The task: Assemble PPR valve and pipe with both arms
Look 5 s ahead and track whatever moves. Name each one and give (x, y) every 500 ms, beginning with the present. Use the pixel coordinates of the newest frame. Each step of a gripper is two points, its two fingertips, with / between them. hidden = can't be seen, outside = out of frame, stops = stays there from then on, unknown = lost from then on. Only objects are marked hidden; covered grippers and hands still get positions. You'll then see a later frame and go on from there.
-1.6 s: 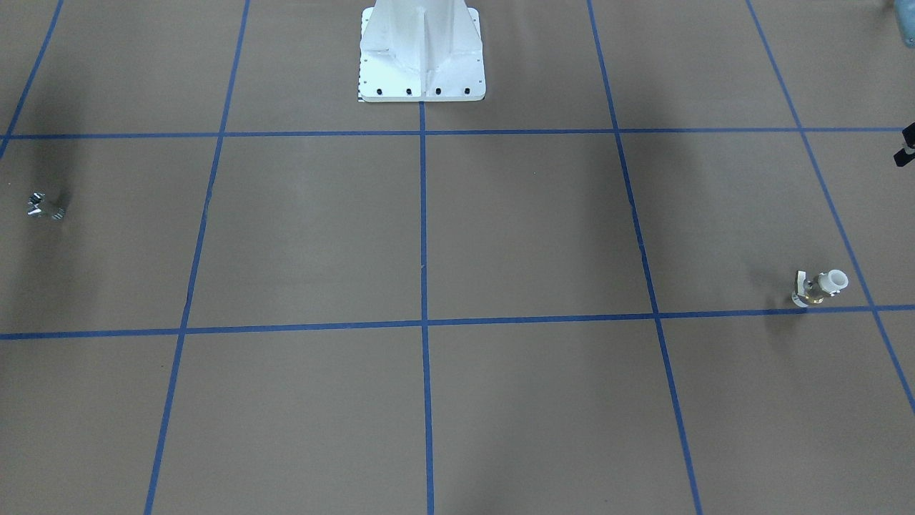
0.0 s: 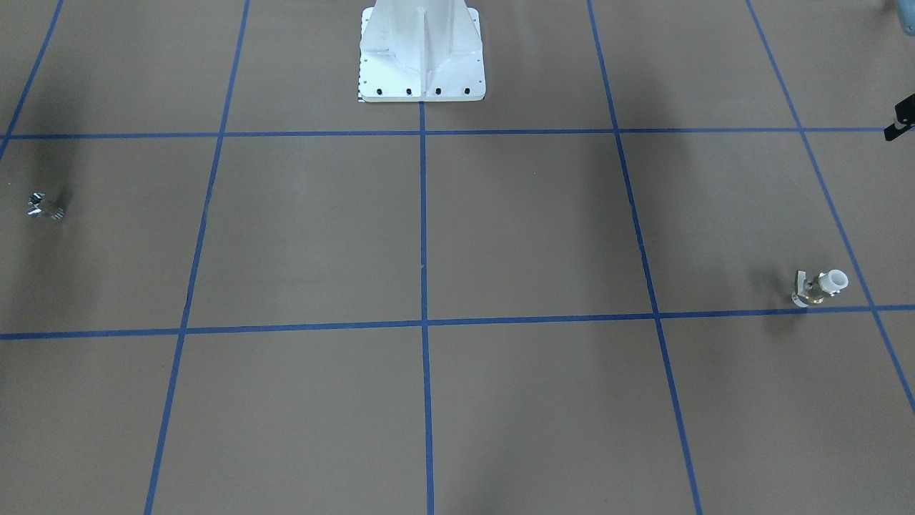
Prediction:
white PPR valve with handle: (819, 288) (819, 288) (819, 288) (819, 288) (819, 288) (819, 288) (819, 288) (819, 288) (819, 288) (799, 284) (713, 270)
robot's left gripper: outside/(890, 137) outside/(881, 129) outside/(880, 129) outside/(879, 154) (900, 229)/(846, 219) (878, 267)/(825, 256) (866, 277)/(817, 267) (859, 284)/(816, 276) (853, 286)/(819, 280) (843, 285)/(823, 281) (819, 281)/(797, 279)

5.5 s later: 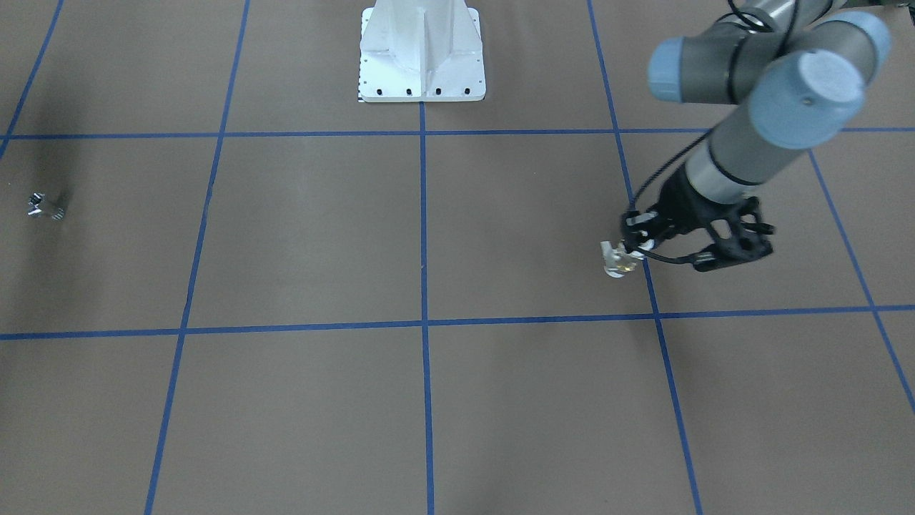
white PPR valve with handle: (625, 256) (559, 266) (492, 275) (426, 285) (419, 286) stops
robot's left gripper: (648, 244)/(628, 248) (507, 253)/(490, 263) (445, 256)/(428, 269) (430, 266)/(416, 281) (433, 269)/(420, 283) (433, 268)/(419, 283) (436, 263)/(413, 286) (465, 245)/(437, 269) (542, 217)/(511, 234) (552, 215)/(522, 230) (553, 214)/(522, 230)
robot's right gripper: outside outside outside outside outside outside outside outside (9, 191)/outside (20, 199)/outside (46, 205)/outside

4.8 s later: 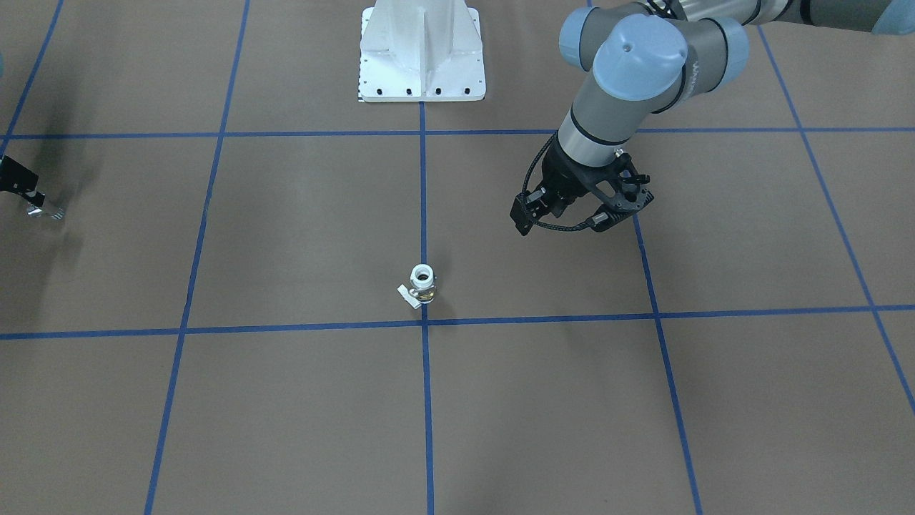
small chrome pipe fitting: (46, 207) (46, 207) (46, 207) (46, 207) (46, 207) (46, 207) (58, 214) (77, 224) (184, 235) (297, 245) (399, 255)
robot's left gripper: (553, 215)/(522, 231) (553, 214)/(522, 230) (554, 214)/(523, 230) (554, 214)/(523, 231) (554, 215)/(523, 231) (554, 214)/(523, 231) (554, 214)/(523, 230) (566, 212)/(537, 227) (657, 204)/(623, 209) (740, 204)/(690, 207) (766, 205)/(715, 205)
robot's right gripper: (36, 203)/outside (55, 206)/(7, 210) (59, 205)/(17, 208) (59, 203)/(20, 206) (58, 202)/(24, 205) (50, 203)/(35, 205) (52, 202)/(37, 203) (75, 216)/(61, 217) (159, 256)/(142, 254) (335, 252)/(318, 248) (409, 258)/(391, 254)

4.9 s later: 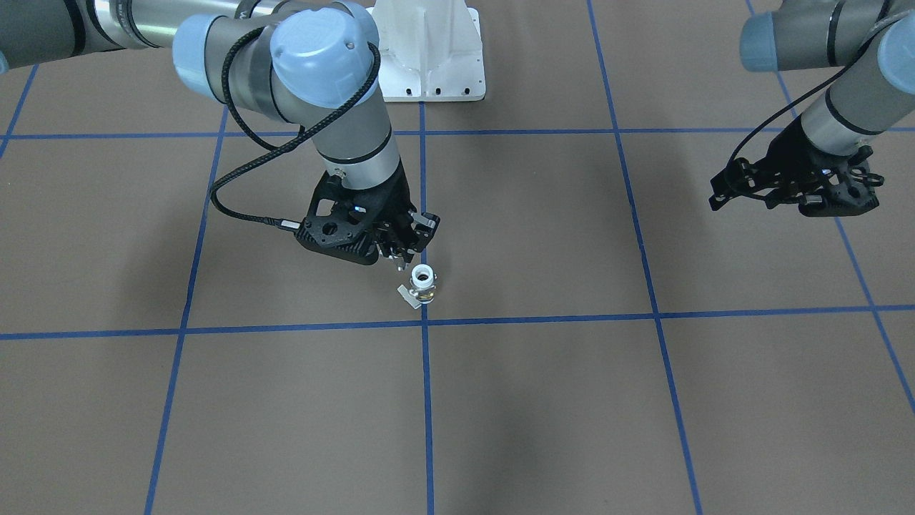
small chrome pipe fitting: (397, 255) (411, 260) (418, 263) stops
robot's right gripper: (407, 258)/(389, 254) (421, 261)/(403, 256) (424, 265)/(407, 261) (427, 266)/(410, 262) (430, 267)/(413, 263) stops

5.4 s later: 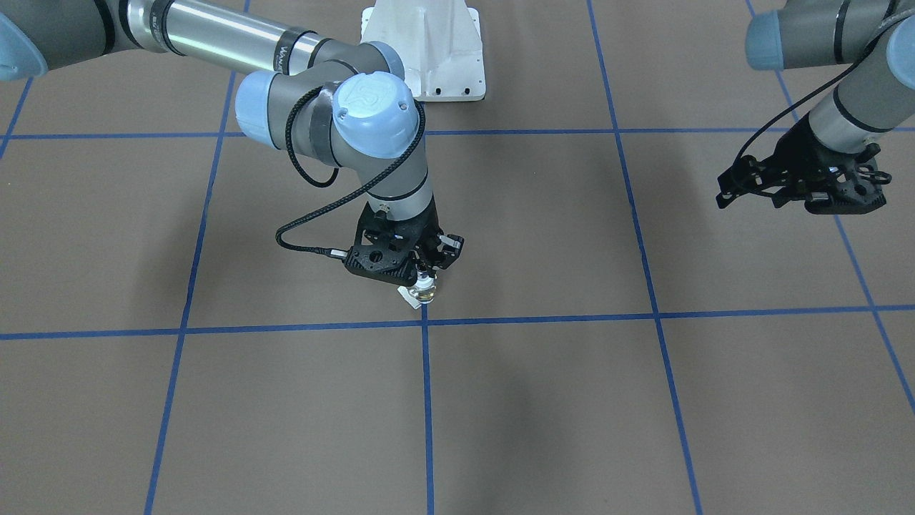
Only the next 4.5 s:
robot's left gripper: (773, 204)/(721, 204) (773, 203)/(722, 203) (774, 203)/(722, 203) (798, 200)/(745, 199) (882, 199)/(824, 191) outside/(895, 177) outside outside stops
robot's right gripper: (430, 273)/(413, 270) (433, 274)/(409, 269) (440, 274)/(404, 266) (414, 263)/(359, 252) (245, 255)/(187, 251) (57, 243)/outside outside outside outside outside

